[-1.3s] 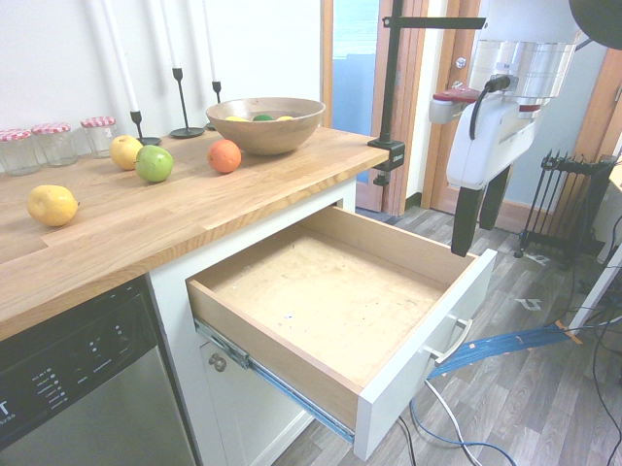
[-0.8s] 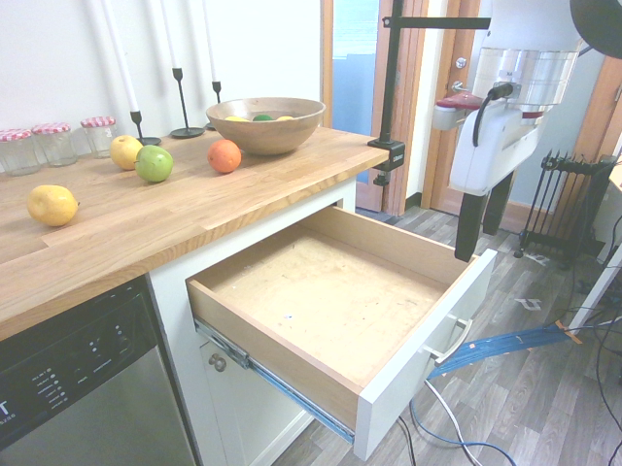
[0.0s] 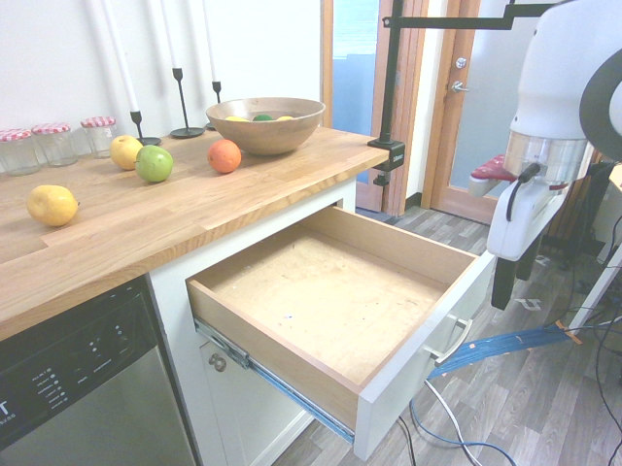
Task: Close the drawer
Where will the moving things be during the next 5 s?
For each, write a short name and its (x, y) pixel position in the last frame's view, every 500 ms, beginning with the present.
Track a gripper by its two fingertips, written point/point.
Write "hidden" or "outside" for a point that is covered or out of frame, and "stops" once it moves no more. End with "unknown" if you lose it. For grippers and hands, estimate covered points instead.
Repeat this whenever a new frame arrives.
white-fronted wooden drawer: (336, 311) (336, 311) (336, 311) (336, 311) (336, 311) (334, 309) (323, 303) (308, 295) (283, 280) (260, 267) (244, 258)
gripper: (519, 273)/(502, 298) (515, 322)/(500, 350) (493, 352)/(478, 382) (478, 357)/(462, 385) (471, 359)/(460, 377) (464, 363)/(462, 368) (438, 352)/(438, 352) (410, 347)/(410, 347) (363, 320)/(363, 320) (332, 309)/(332, 309) (308, 298)/(308, 298)

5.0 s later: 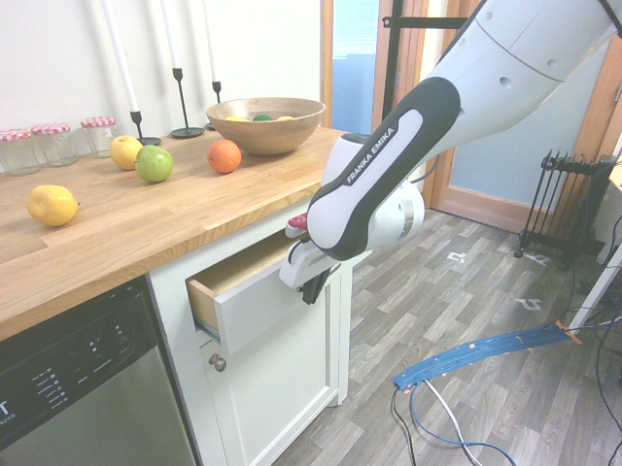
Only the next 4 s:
white-fronted wooden drawer: (244, 258) (233, 253) (229, 250) (227, 249) stops
gripper: (308, 298)/(308, 298) (289, 289)/(289, 289) (281, 284)/(281, 284) (278, 284)/(278, 284) (275, 283)/(275, 283) (279, 253)/(279, 253) (312, 258)/(312, 258) (391, 230)/(391, 230) (475, 224)/(475, 224)

